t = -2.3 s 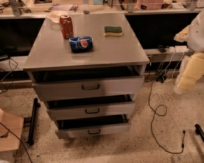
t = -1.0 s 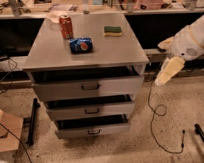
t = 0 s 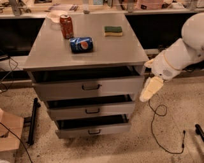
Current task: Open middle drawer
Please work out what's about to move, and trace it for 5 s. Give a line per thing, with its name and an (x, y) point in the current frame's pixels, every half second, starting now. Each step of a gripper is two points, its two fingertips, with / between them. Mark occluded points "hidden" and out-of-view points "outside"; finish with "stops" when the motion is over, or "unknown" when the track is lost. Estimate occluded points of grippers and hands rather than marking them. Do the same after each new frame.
robot gripper: (145, 65)/(142, 100) (145, 75)/(140, 108) (139, 85)/(133, 116) (139, 86)/(132, 116) (135, 88)/(129, 117) (131, 91)/(124, 118) (128, 98)/(120, 122) (125, 99)/(117, 121) (122, 99)/(115, 118) (119, 100)/(114, 115) (116, 105)/(115, 110)

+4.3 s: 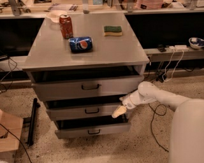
grey drawer with black handle: (91, 107) (91, 109) (91, 110) (91, 111) (91, 111) (91, 111) (91, 111) (91, 113) (91, 115) stops
robot gripper: (120, 99)/(114, 116) (117, 103)/(115, 112) (116, 106)/(115, 112) (116, 107)/(115, 113) (115, 107)/(114, 113) (119, 105)/(115, 123) (120, 107)/(116, 124) (120, 110)/(117, 120) (120, 114)/(118, 120) (119, 116)/(118, 122) (120, 117)/(119, 123)

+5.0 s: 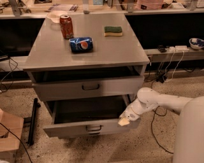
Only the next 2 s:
robot gripper: (120, 117)/(119, 123) (122, 114)/(119, 129) (124, 111)/(119, 134) (127, 115)/(122, 136) (127, 115)/(122, 133)

